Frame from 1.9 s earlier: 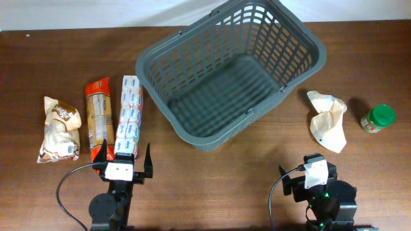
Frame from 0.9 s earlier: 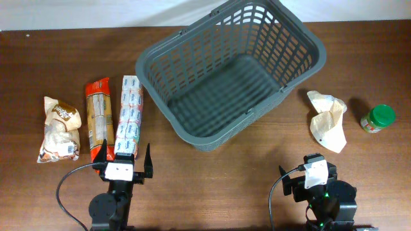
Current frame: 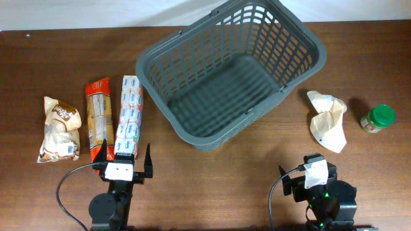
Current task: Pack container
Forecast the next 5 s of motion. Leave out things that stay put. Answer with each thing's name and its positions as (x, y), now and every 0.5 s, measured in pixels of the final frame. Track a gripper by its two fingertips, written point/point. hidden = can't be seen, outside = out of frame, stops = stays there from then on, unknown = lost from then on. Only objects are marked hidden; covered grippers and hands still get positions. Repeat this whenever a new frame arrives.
robot's left gripper: (112, 141)/(147, 146) (112, 141)/(147, 146) (108, 138)/(144, 142) (105, 124)/(144, 130) (108, 57)/(147, 70) (118, 39)/(155, 53) (141, 67)/(146, 68) (195, 98)/(195, 98) (222, 127)/(222, 127) (237, 141)/(237, 141) (231, 146)/(231, 146)
robot's right gripper: (282, 167)/(314, 158) (282, 167)/(314, 158) (280, 162)/(311, 153) (282, 146)/(316, 132) (284, 100)/(316, 87) (293, 62)/(329, 59) (295, 44)/(330, 42) (308, 44)/(318, 44) (303, 49)/(303, 49) (297, 56)/(297, 56) (303, 65)/(303, 65)

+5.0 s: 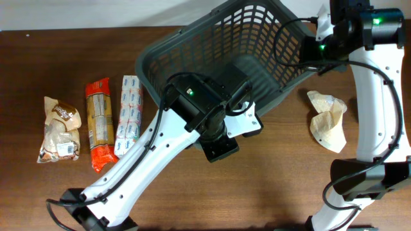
grey plastic basket: (229, 72) (230, 62) (241, 56) (242, 56) (242, 56) (235, 55) (221, 55) stops
robot's left gripper: (231, 146)/(231, 146) (215, 123)/(215, 123) (198, 98)/(198, 98) (174, 55)/(179, 59) (82, 37)/(93, 39) (77, 41)/(89, 43) (83, 45)/(95, 47) (89, 71)/(115, 72) (108, 93)/(133, 94) (124, 107)/(148, 114) (133, 113)/(136, 113)
robot's right gripper: (303, 65)/(303, 65) (304, 72)/(304, 72) (305, 79)/(305, 79) (312, 49)/(312, 49) (370, 45)/(370, 45) (316, 41)/(316, 41) (301, 34)/(301, 34) (346, 32)/(354, 35) outside outside outside

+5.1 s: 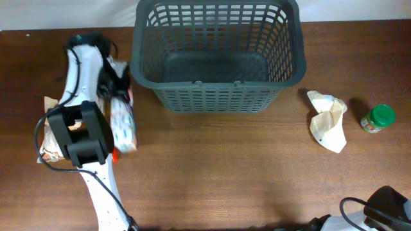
tissue multipack: (122, 110) (95, 48) hidden (234, 8) (225, 26) (215, 47) (207, 63) stops
robot's left gripper: (127, 99)/(130, 99) (99, 3)/(103, 5) outside/(178, 2) outside/(228, 2) (229, 47)/(228, 51) (221, 32)/(218, 62) outside/(218, 2) (58, 30)/(99, 29) (81, 102)/(113, 99) (92, 131)/(121, 128) (108, 128)/(109, 128)

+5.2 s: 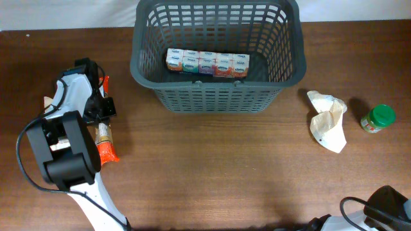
orange spaghetti packet: (103, 121) hidden hidden (217, 55) (216, 75) (215, 85) stops
brown and beige food bag: (60, 130) (60, 130) (60, 130) (60, 130) (60, 130) (60, 130) (60, 130) (60, 130) (60, 130) (56, 122) (52, 97)
robot's left gripper: (108, 128)/(109, 128) (71, 28)/(73, 28) outside (216, 72)/(216, 74) (217, 67)/(216, 90) outside/(164, 3) (11, 68)/(52, 63) (45, 132)/(75, 127) (50, 139)/(79, 139) (67, 147)/(67, 147) (51, 106)/(51, 106)

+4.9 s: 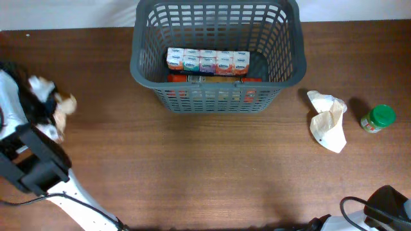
brown and beige food bag: (51, 114) (53, 27) (227, 21) (248, 68) (250, 87) stops
robot's left gripper: (61, 130)/(61, 130) (53, 9)/(53, 9) (214, 11)/(214, 11) (242, 72)/(242, 74) (228, 8)/(238, 41) outside (49, 70)/(83, 68) (63, 89)/(93, 85) stops
robot's right gripper: outside outside outside outside outside outside outside (391, 91)/outside (377, 89)/(403, 110) (372, 103)/(399, 122) (363, 112)/(388, 131)

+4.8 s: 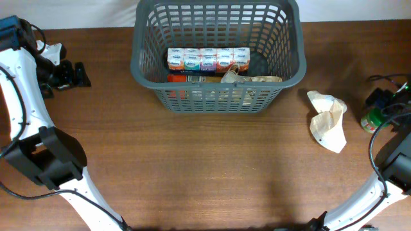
green-lidded jar: (378, 119) (378, 119) (374, 123) (353, 98) (307, 27) hidden (190, 77) stops
robot's right gripper: (365, 110)/(390, 129) (361, 114)/(385, 132) (366, 118)/(381, 130) (363, 114)/(378, 127) (329, 18)/(351, 24) (195, 56)/(214, 51) (188, 72)/(216, 64) (257, 26)/(298, 17) outside (344, 89)/(373, 101) (318, 119)/(340, 128)

